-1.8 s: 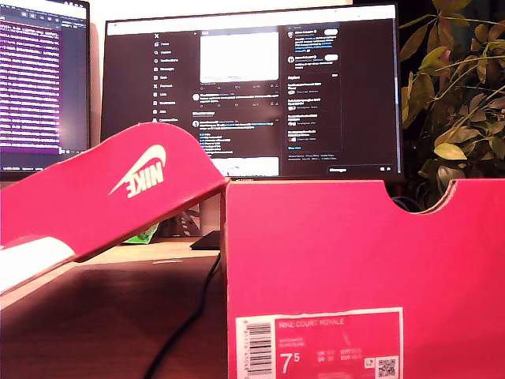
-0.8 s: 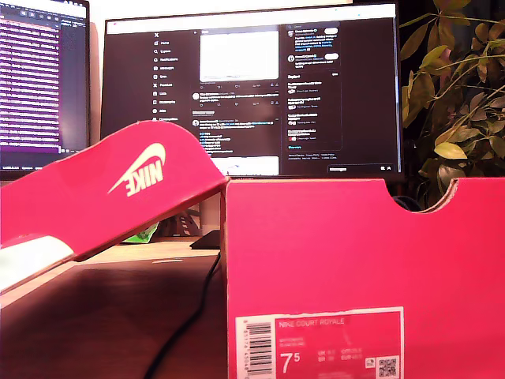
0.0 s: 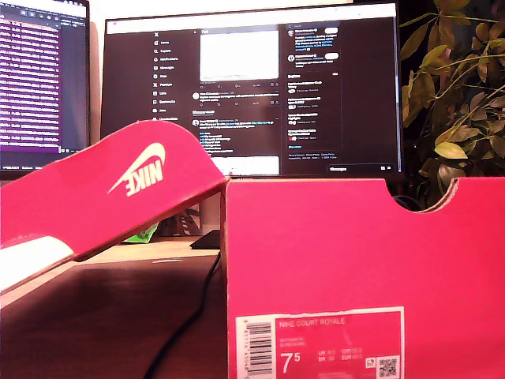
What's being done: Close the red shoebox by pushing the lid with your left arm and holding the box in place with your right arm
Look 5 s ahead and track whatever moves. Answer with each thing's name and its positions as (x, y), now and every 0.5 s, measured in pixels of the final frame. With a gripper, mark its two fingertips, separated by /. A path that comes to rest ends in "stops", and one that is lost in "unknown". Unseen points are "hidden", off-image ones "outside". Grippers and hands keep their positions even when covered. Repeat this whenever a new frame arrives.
red Nike shoebox: (306, 259) (306, 259) (306, 242) (298, 208) (293, 173) (293, 156) (304, 207) (307, 238) (303, 244) (302, 246) (310, 257)
right gripper: outside outside (456, 257)/(503, 253) (460, 254)/(503, 250) (457, 253)/(503, 249) (446, 256)/(502, 252) (440, 257)/(501, 253) (435, 257)/(500, 253) (429, 257)/(497, 253) (422, 257)/(493, 253) outside

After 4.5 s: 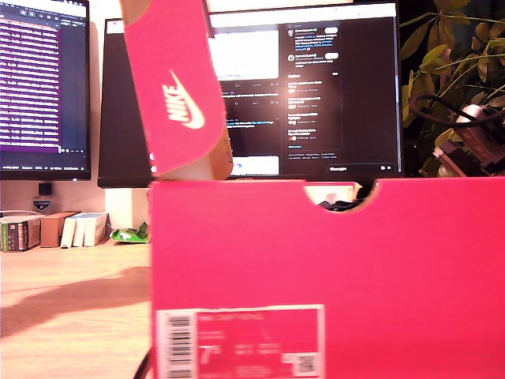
red Nike shoebox: (302, 246) (310, 257) (319, 268) (324, 274) stops
right gripper: (422, 257)/(493, 253) outside outside (434, 197)/(503, 193) (405, 187)/(502, 184) (392, 157)/(499, 151) (409, 111)/(499, 99) outside outside outside outside

